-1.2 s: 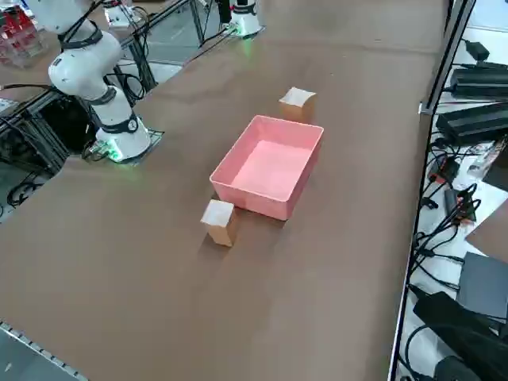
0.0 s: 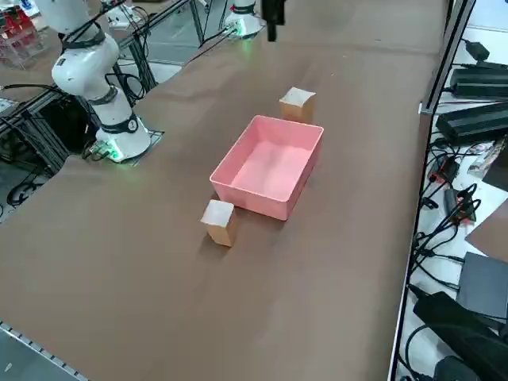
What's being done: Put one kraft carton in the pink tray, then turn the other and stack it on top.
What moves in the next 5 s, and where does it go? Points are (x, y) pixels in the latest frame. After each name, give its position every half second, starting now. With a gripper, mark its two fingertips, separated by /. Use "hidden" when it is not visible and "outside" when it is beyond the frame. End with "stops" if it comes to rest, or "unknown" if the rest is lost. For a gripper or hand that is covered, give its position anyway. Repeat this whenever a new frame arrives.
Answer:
kraft carton with white interior: (298, 109) (298, 109) (298, 109) (298, 109) (297, 110) (297, 105) (303, 85) (303, 75) (286, 96) (269, 117) (267, 135)
black two-finger gripper: (271, 41)/(280, 25) (281, 61)/(289, 46) (290, 80)/(297, 67) (299, 99)/(306, 88) (298, 102)/(302, 95) (298, 98)/(300, 94) (300, 74)/(302, 70) (298, 62)/(299, 58) (278, 85)/(280, 81) (259, 107)/(261, 103) (256, 128)/(258, 124)

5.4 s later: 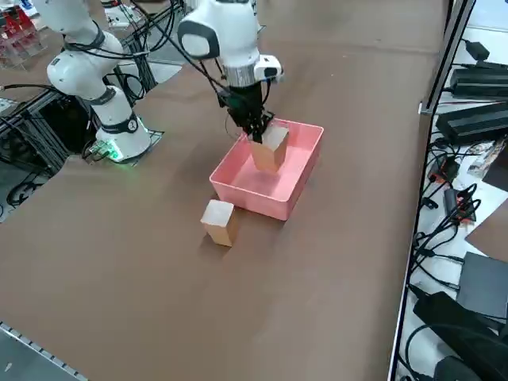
kraft carton with white interior: (269, 148) (268, 154) (267, 160) stops
black two-finger gripper: (258, 143)/(259, 139) (265, 150)/(255, 142) (271, 156)/(251, 146) (262, 152)/(251, 141) (252, 148)/(251, 135) (242, 158)/(242, 145) (230, 181)/(226, 171) (218, 205)/(209, 197) (220, 209)/(210, 201) (222, 214)/(211, 206) (224, 215)/(217, 209)

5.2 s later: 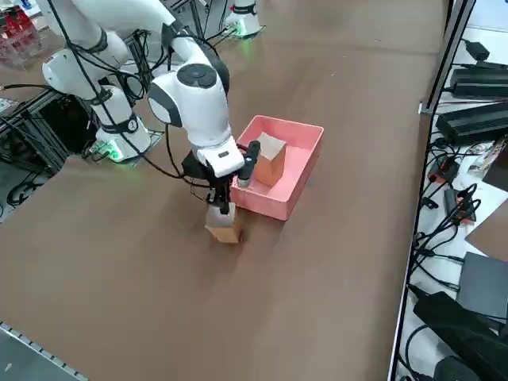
kraft carton with white interior: (223, 222) (231, 183) (241, 148) (256, 128) (267, 118) (277, 112) (273, 121) (269, 124) (266, 126) (266, 131) (266, 140)
black two-finger gripper: (225, 214)/(222, 210) (233, 173)/(233, 168) (244, 137)/(244, 132) (259, 117)/(260, 113) (267, 108)/(268, 104) (272, 102)/(273, 98) (267, 112)/(268, 108) (262, 114)/(263, 110) (259, 116)/(260, 112) (258, 121)/(259, 117) (260, 125)/(256, 120)

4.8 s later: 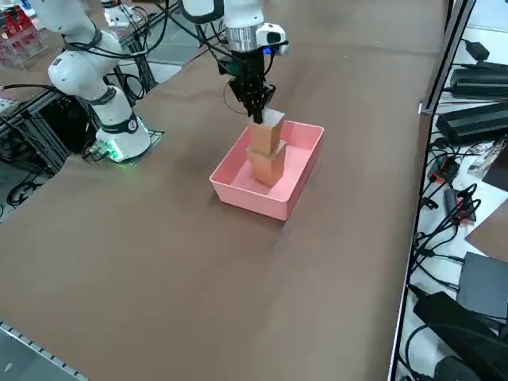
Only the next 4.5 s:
kraft carton with white interior: (266, 133) (266, 146) (267, 156) stops
black two-finger gripper: (258, 124)/(259, 120) (262, 127)/(252, 121) (265, 121)/(250, 112) (266, 90)/(259, 75) (267, 58)/(268, 39) (252, 45)/(264, 26) (244, 42)/(259, 24) (238, 40)/(255, 21) (234, 37)/(252, 18) (234, 34)/(251, 14)

